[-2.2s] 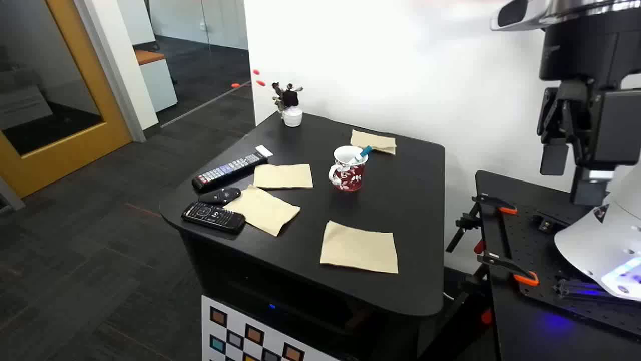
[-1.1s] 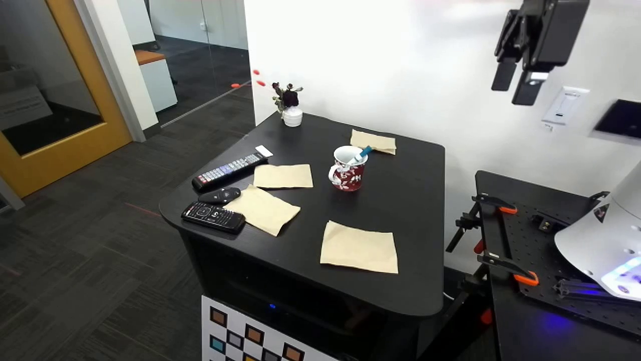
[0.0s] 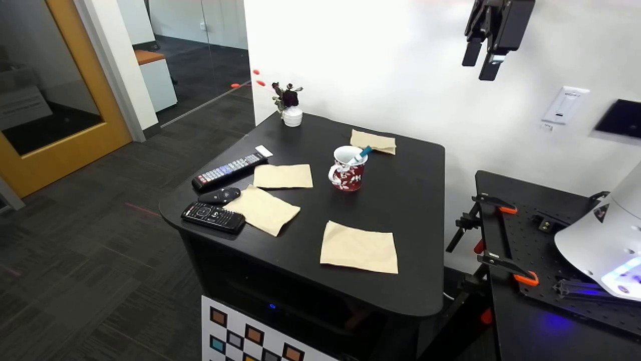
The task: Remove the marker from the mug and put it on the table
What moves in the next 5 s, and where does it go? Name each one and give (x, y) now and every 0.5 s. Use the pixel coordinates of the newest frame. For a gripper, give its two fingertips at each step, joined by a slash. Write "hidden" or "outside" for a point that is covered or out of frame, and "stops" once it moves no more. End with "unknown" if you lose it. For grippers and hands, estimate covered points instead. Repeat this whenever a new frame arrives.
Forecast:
gripper: (466, 66)/(483, 79) (426, 78)/(432, 92) (408, 108)/(413, 123) (392, 126)/(394, 142) (379, 130)/(378, 146) (368, 132)/(366, 147) (363, 139)/(360, 154) (362, 145)/(360, 158) stops

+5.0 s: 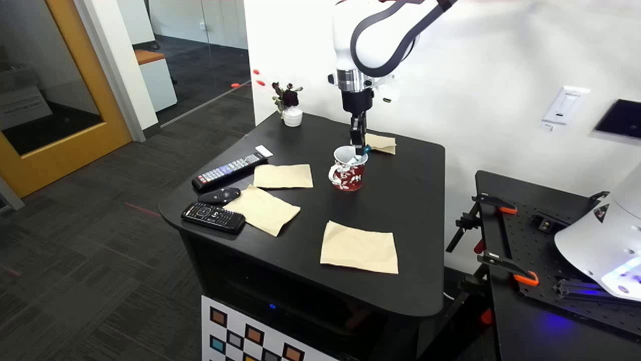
white marker with teal cap: (353, 161) (353, 161) (353, 161) (355, 158) (359, 154) (368, 130) (376, 111) (383, 101) (378, 105) (368, 113) (358, 121)
gripper: (361, 147)/(360, 154) (362, 148)/(361, 154) (363, 148)/(361, 154) (364, 150)/(363, 153) (370, 145)/(369, 148) (378, 121)/(377, 124) (389, 100)/(389, 103) (395, 92)/(394, 94) (394, 95)/(393, 97) (382, 106)/(381, 109) (371, 117)/(369, 120)

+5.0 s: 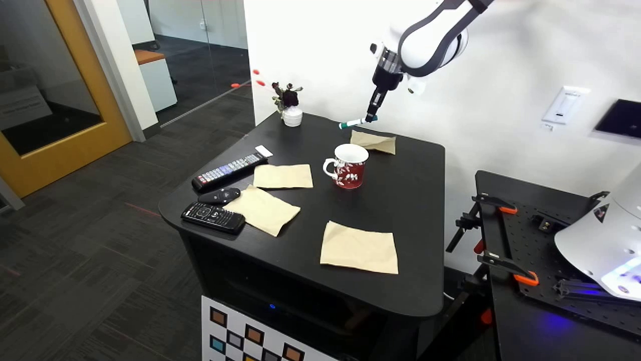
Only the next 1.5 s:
white marker with teal cap: (358, 121) (348, 128) (347, 143) (348, 145)
gripper: (371, 117)/(369, 120) (360, 125)/(358, 128) (357, 128)/(354, 132) (360, 123)/(352, 135)

